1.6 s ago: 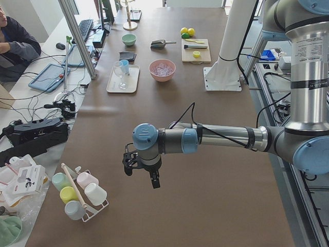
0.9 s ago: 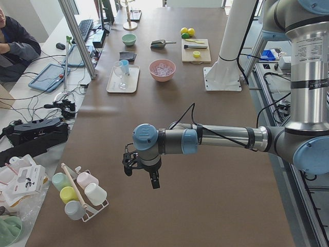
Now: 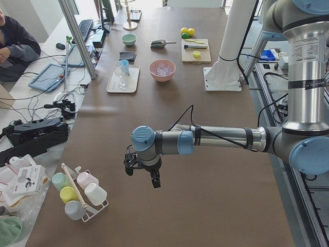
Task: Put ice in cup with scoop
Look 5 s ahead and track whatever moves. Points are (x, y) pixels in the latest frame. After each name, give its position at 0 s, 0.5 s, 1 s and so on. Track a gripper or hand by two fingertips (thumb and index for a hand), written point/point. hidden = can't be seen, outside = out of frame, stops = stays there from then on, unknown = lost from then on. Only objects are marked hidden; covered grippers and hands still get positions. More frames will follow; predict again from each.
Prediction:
metal scoop: (160, 44) (160, 44) (160, 44) (160, 44) (160, 44) (160, 44) (160, 44) (160, 41) (159, 37) (159, 33) (158, 34)
person's hand: (1, 54)/(1, 61) (4, 63)/(3, 69) (8, 72)/(6, 77) (8, 73)/(6, 78) (8, 73)/(6, 78) (9, 73)/(6, 78) (9, 73)/(7, 78) (7, 71)/(5, 76) (4, 68)/(3, 73) (2, 64)/(1, 70) (2, 48)/(3, 53)
robot's left gripper: (158, 184)/(155, 166) (154, 169)/(154, 153) (150, 139)/(155, 125) (154, 115)/(163, 105) (158, 104)/(169, 97) (162, 92)/(174, 88) (159, 90)/(171, 87) (153, 89)/(165, 87) (153, 86)/(165, 87) (154, 84)/(166, 86) (155, 82)/(166, 83)
robot's right gripper: (167, 10)/(166, 6) (162, 17)/(162, 14) (165, 26)/(166, 22) (171, 39)/(171, 34) (172, 46)/(173, 41) (172, 48)/(173, 43) (172, 49)/(173, 44) (173, 48)/(173, 47) (173, 44)/(173, 43) (172, 37)/(172, 35) (171, 33)/(169, 32)

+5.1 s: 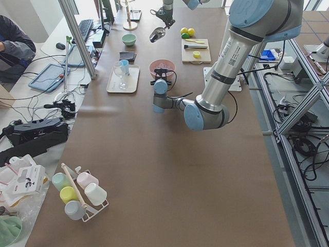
metal scoop: (158, 34) (158, 35) (158, 37) (159, 42) (161, 47) (162, 52) (161, 54) (161, 52) stops
robot's right gripper: (170, 31)/(168, 30) (167, 27)/(164, 26) (162, 27)/(160, 27) (161, 31)/(159, 31) (164, 35)/(162, 35) (165, 39)/(162, 39) (163, 41)/(161, 41) (164, 38)/(162, 39) stops

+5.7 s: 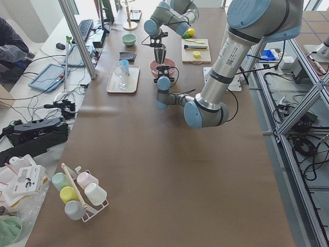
metal scoop: (160, 53) (160, 55) (159, 57) (157, 58) (156, 60) (155, 60) (155, 58) (156, 58) (156, 58) (158, 58) (162, 55)
robot's right gripper: (164, 38)/(161, 38) (164, 40)/(161, 40) (163, 42)/(161, 42) (162, 45)/(160, 45) (161, 49)/(159, 49) (162, 49)/(160, 48) (164, 48)/(161, 47) (163, 49)/(161, 48) (164, 51)/(162, 50) (167, 52)/(165, 51) (170, 48)/(167, 47)

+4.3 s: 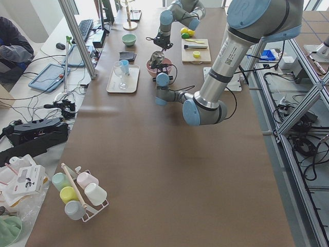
metal scoop: (157, 59) (160, 56) (163, 54) (163, 55) (162, 57) (162, 58) (161, 58) (159, 58) (158, 57) (156, 56) (150, 50)
robot's right gripper: (166, 52)/(164, 51) (168, 50)/(166, 49) (172, 45)/(169, 44) (171, 45)/(169, 44) (170, 47)/(168, 46) (169, 49)/(167, 48) (168, 51)/(166, 50) (168, 51)/(166, 50) (167, 53)/(165, 52) (166, 54)/(164, 53) (166, 45)/(164, 44)

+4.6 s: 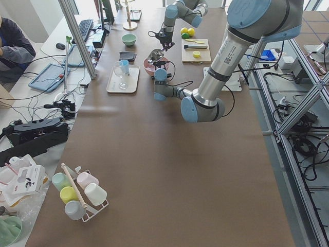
metal scoop: (156, 56) (149, 48) (142, 41) (137, 37) (136, 42) (135, 44) (135, 46) (135, 46) (136, 44) (139, 36) (145, 24)
robot's left gripper: (155, 78)/(166, 77) (156, 78)/(167, 77) (156, 79)/(167, 77) (156, 80)/(168, 78) (156, 81)/(168, 79) (150, 87)/(162, 82) (144, 99)/(155, 93) (139, 119)/(149, 113) (139, 148)/(147, 136) (147, 175)/(150, 158) (148, 181)/(149, 163)
robot's right gripper: (167, 53)/(165, 51) (164, 42)/(162, 41) (154, 37)/(153, 35) (152, 41)/(150, 40) (152, 42)/(151, 40) (149, 42)/(148, 41) (147, 42)/(146, 41) (150, 39)/(149, 38) (150, 38)/(149, 37) (149, 31)/(148, 30) (158, 17)/(157, 16)

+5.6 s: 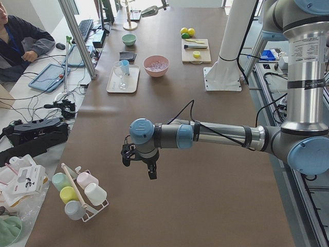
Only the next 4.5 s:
metal scoop: (151, 11) (153, 21) (154, 30) (157, 34) (159, 37) stops
robot's left gripper: (154, 175)/(153, 157) (154, 184)/(155, 166) (154, 187)/(156, 168) stops
robot's right gripper: (166, 13)/(166, 12) (167, 21)/(166, 20) (168, 35)/(168, 34) (171, 40)/(171, 38) (171, 40)/(172, 39) (171, 42)/(171, 41) (171, 43)/(171, 39) (167, 37)/(168, 33) (159, 17)/(160, 13) (161, 4)/(161, 0)

